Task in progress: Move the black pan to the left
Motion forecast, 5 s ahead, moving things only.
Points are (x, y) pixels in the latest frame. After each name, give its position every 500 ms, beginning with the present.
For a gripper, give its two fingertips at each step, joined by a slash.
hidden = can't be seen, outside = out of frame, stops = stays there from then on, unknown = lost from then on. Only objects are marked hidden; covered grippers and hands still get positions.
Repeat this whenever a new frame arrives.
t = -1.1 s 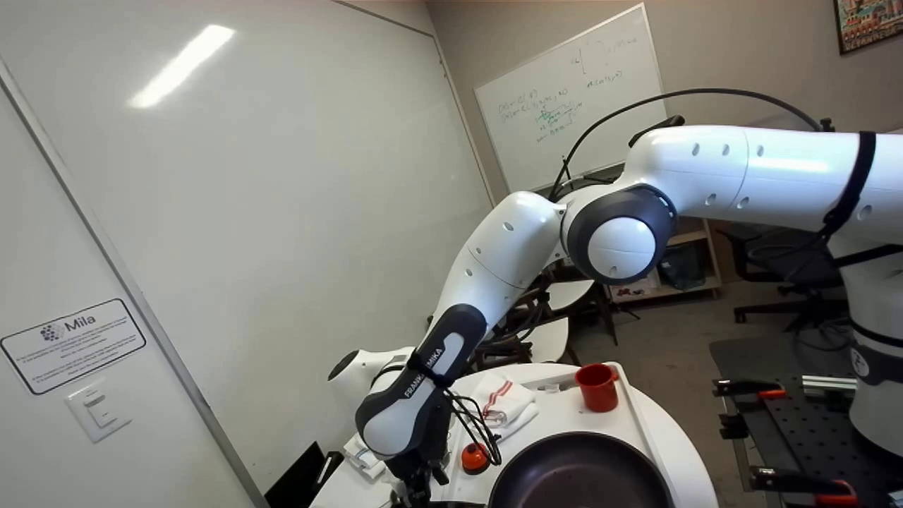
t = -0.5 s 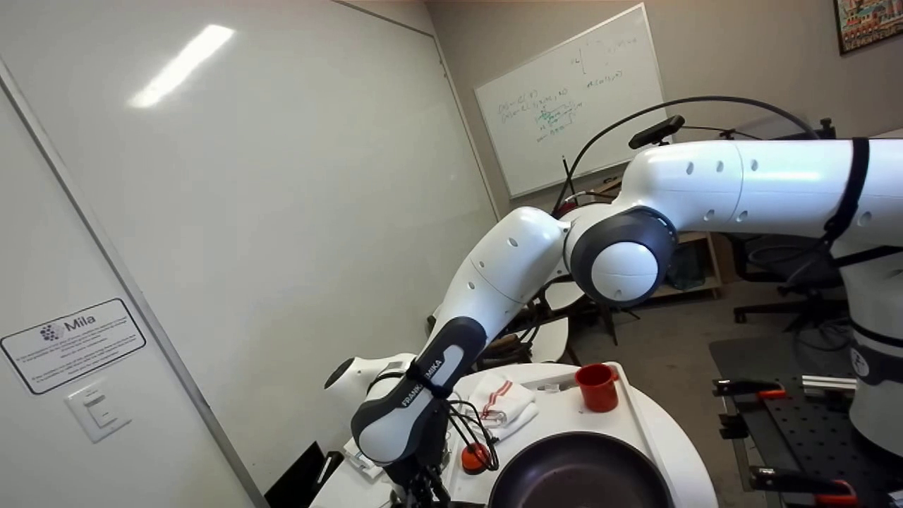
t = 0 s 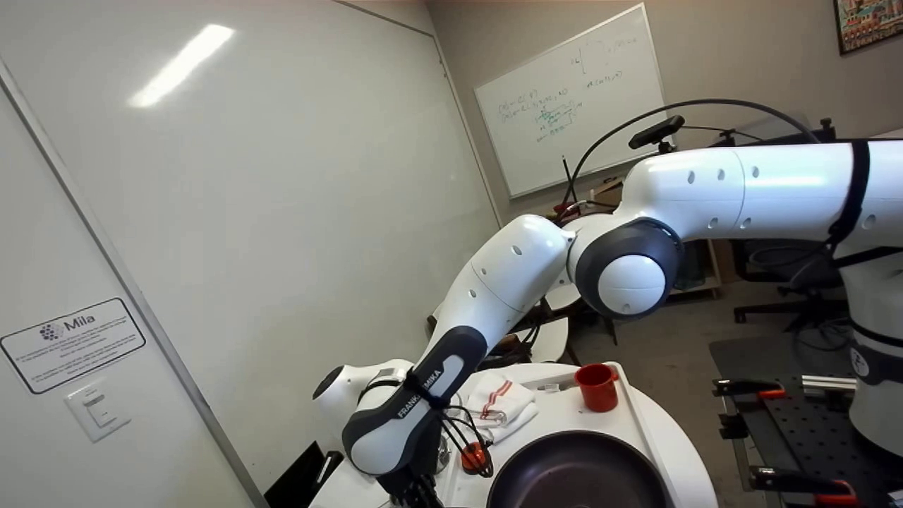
black frying pan: (580, 483) (579, 485) (576, 487) (573, 489) (569, 490) (563, 492) (559, 492) (559, 492) (561, 493) (567, 494) (569, 494)

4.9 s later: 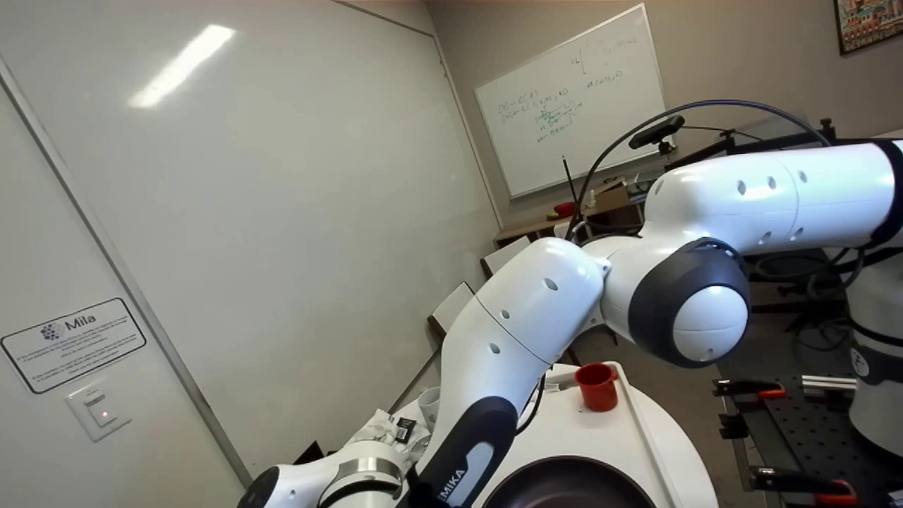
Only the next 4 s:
gripper: outside outside outside outside (390, 445)/(393, 490) (430, 403)/(423, 439) (461, 390)/(450, 422) (516, 387)/(506, 417) (564, 382)/(552, 410)

